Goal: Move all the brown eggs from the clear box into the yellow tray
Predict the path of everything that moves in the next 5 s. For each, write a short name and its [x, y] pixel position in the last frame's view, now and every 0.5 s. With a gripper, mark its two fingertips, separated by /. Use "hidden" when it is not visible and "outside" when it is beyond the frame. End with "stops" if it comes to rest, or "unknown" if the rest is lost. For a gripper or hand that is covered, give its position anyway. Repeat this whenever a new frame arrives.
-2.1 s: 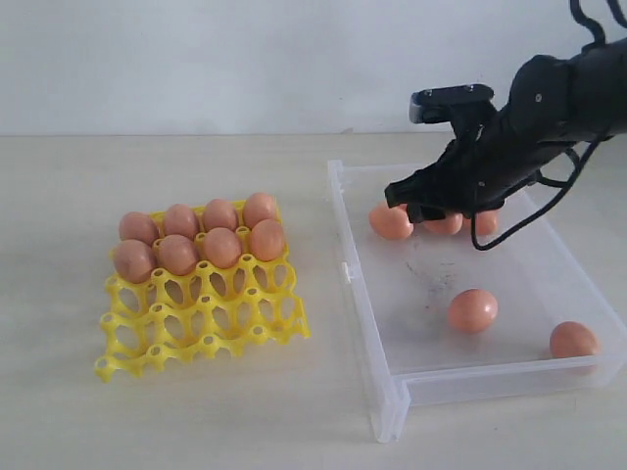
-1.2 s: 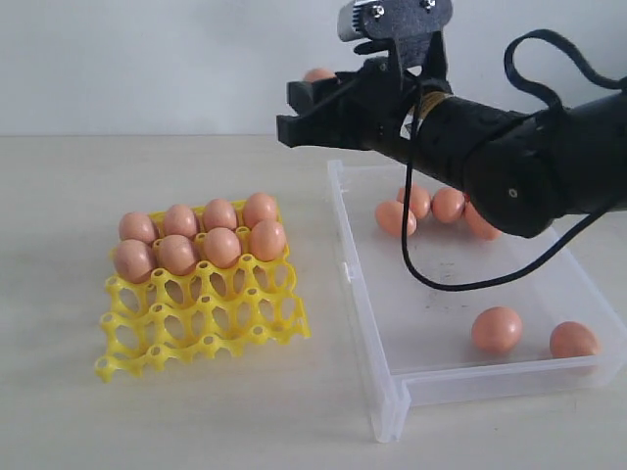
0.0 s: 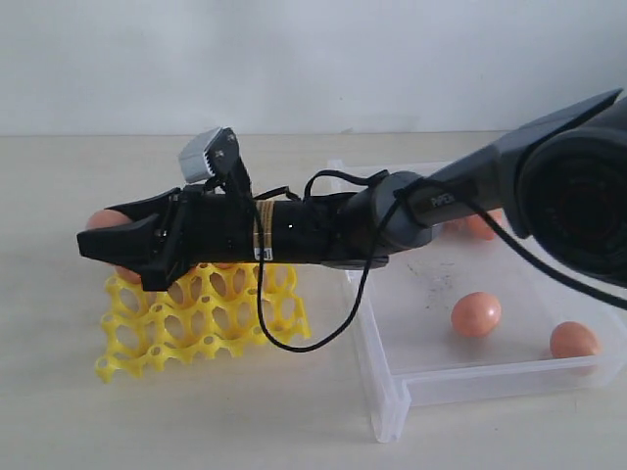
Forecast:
brown egg: [110, 230] [120, 251] [119, 266] [119, 271] [126, 275] [129, 276] [132, 274] [139, 272] [150, 271] stops
brown egg: [476, 314] [485, 321] [492, 326] [487, 322] [483, 319] [487, 322] stops
yellow egg tray: [203, 289] [203, 289] [203, 289] [204, 289] [211, 285] [215, 284] [215, 282] [216, 276] stops
robot's right gripper: [80, 245]/[103, 222] [97, 267]/[121, 244] [95, 276]/[116, 252] [95, 290]/[114, 262] [104, 292]/[125, 266] [105, 291]/[127, 266] [108, 288]/[130, 263] [106, 298]/[135, 266] [102, 275]/[145, 238] [108, 220]/[124, 207] [152, 63]/[153, 62]

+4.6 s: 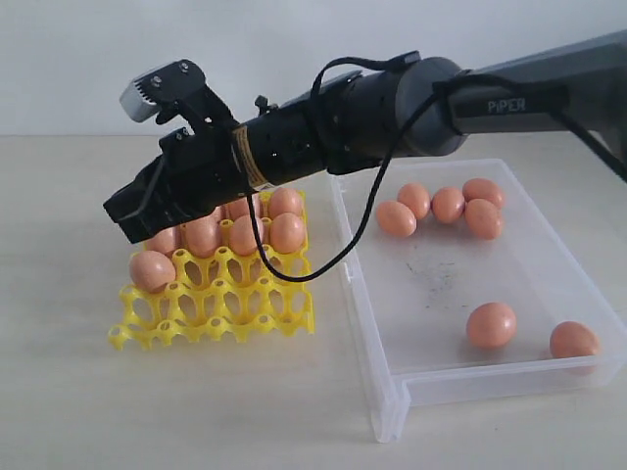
brown egg: [491, 325] [491, 325] [491, 325] [491, 325] [491, 325] [491, 325] [482, 329] [474, 331] [471, 331] [474, 332] [477, 332]
robot's right gripper: [107, 210]/[110, 208] [166, 10]/[167, 9] outside [483, 148]/[483, 148] [468, 246]/[476, 243] [467, 310]/[517, 297] [445, 315]/[496, 309] [441, 315]/[492, 310] [438, 325]/[487, 320] [435, 321]/[483, 315] [430, 311]/[475, 302]

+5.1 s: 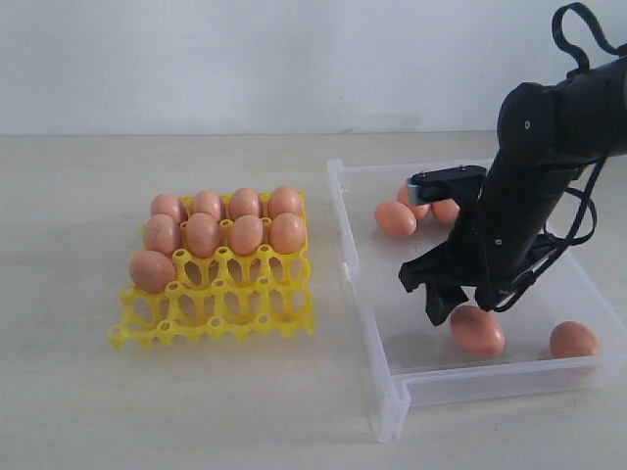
brown egg: [477, 332] [478, 334] [480, 334] [456, 289] [411, 215] [343, 155] [203, 172] [180, 240] [195, 242] stops
robot's right gripper: [431, 314]/[476, 303] [445, 337]/[479, 313] [445, 346]/[477, 321] [448, 342]/[477, 325] [408, 241]/[441, 232] [306, 124]/[344, 114] [160, 203]/[193, 179] [150, 252]/[178, 226] [164, 251]/[192, 226] [163, 241]/[191, 217] [163, 247]/[191, 224]

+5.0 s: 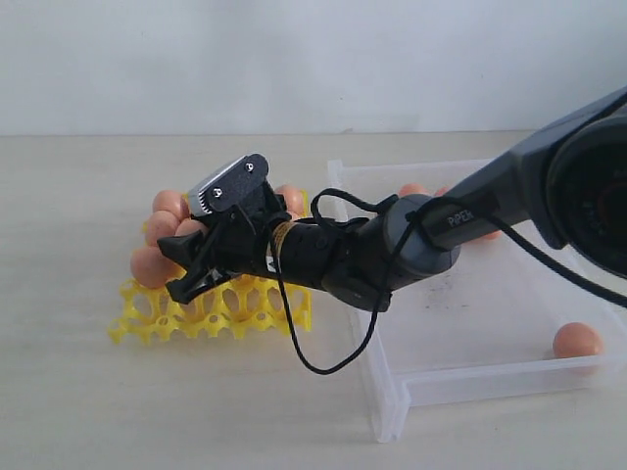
brown egg: [194, 238] [198, 245] [201, 253] stops
brown egg: [483, 218] [483, 218] [483, 218] [483, 218] [483, 218] [484, 218] [484, 218] [471, 200] [387, 146] [260, 120] [240, 198]
brown egg: hidden hidden [395, 218] [395, 218] [395, 218] [394, 219] [393, 219] [390, 224] [397, 240] [433, 253] [487, 245]
brown egg: [413, 201] [413, 201] [413, 201] [413, 201] [413, 201] [412, 201] [411, 201] [403, 202] [394, 205] [401, 205] [413, 204]
brown egg: [448, 205] [448, 205] [448, 205] [448, 205] [448, 205] [447, 203] [445, 201] [439, 198] [433, 198] [435, 201] [444, 199]
robot's right gripper: [163, 247]/[191, 224] [167, 250]/[206, 222] [253, 141]/[255, 140] [479, 104]/[479, 104] [473, 186]/[473, 186] [458, 209]/[499, 192] [456, 223]/[493, 208] [456, 216]/[487, 205] [402, 127]/[436, 122] [222, 154]/[249, 133] [211, 237]/[231, 214]

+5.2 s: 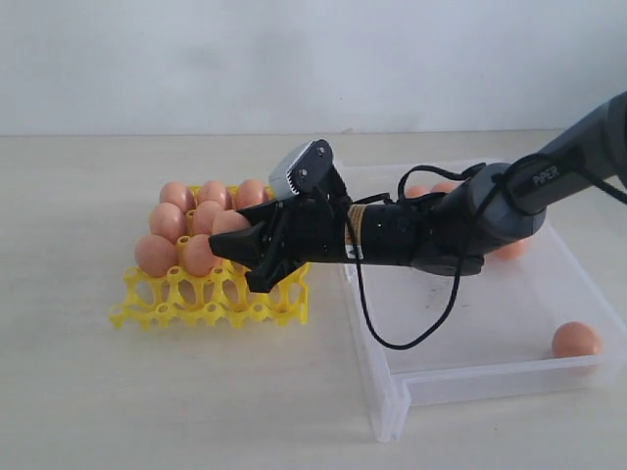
brown egg: [232, 229] [237, 232] [236, 229] [233, 229] [238, 236] [245, 245] stops
brown egg: [508, 242] [512, 242] [514, 243] [513, 241] [512, 241] [512, 241] [512, 241] [510, 243] [507, 245] [504, 248] [494, 248]
robot's right gripper: [212, 243]/[232, 220] [219, 245]/[239, 224] [219, 243]/[239, 221] [215, 238]/[236, 216] [216, 253]/[243, 226] [218, 211]/[249, 184] [425, 105]/[425, 105] [476, 230]/[517, 210] [481, 255]/[519, 234] [478, 255]/[517, 235] [477, 262]/[502, 241]

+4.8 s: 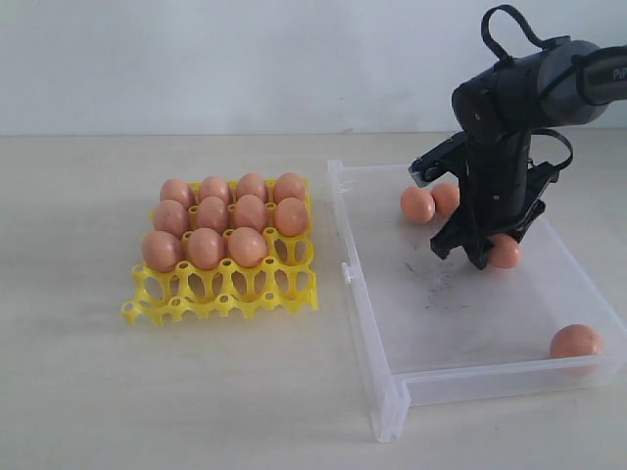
brown egg: [501, 251] [483, 243] hidden [329, 107] [291, 188] [285, 212] [272, 217] [276, 219] [280, 220] [292, 232] [292, 232]
brown egg: [417, 204] [417, 204] [417, 204] [417, 204] hidden [417, 204] hidden hidden hidden hidden [435, 204]
brown egg: [448, 199] [448, 199] [448, 199] [448, 199] hidden [448, 199] hidden hidden hidden hidden [467, 200]
clear plastic box: [470, 287] [470, 287] [470, 287] [470, 287] [470, 287] [470, 287] [470, 287] [470, 287] [474, 286] [483, 284] [485, 284]
robot's right gripper: [475, 263]/[509, 239] [455, 246]/[484, 231] [407, 154]/[441, 147] [293, 125]/[319, 107] [267, 212]/[286, 194] [256, 227]/[276, 210] [253, 226]/[275, 210] [258, 226]/[280, 211] [257, 224]/[284, 210] [268, 210]/[300, 196] [279, 151]/[303, 143]

